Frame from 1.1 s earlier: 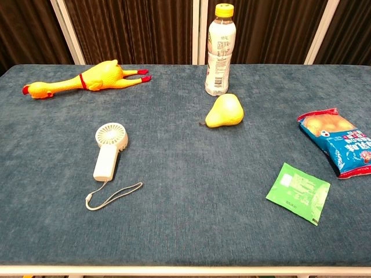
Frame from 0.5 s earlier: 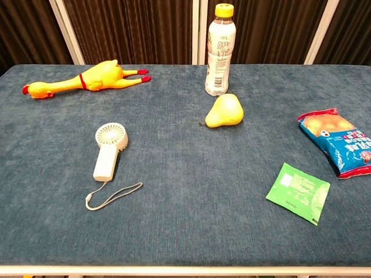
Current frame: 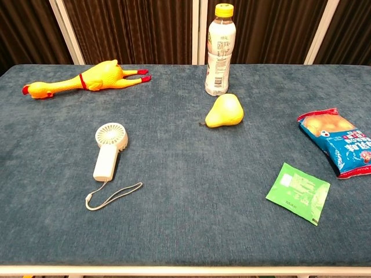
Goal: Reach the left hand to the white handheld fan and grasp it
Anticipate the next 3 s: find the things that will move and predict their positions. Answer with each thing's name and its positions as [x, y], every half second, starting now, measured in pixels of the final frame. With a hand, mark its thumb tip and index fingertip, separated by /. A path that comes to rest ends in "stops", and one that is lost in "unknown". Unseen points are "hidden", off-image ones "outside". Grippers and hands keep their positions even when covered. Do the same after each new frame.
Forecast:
left robot hand: outside outside [52, 179]/[84, 141] [86, 180]/[114, 147] [83, 176]/[108, 147] stops

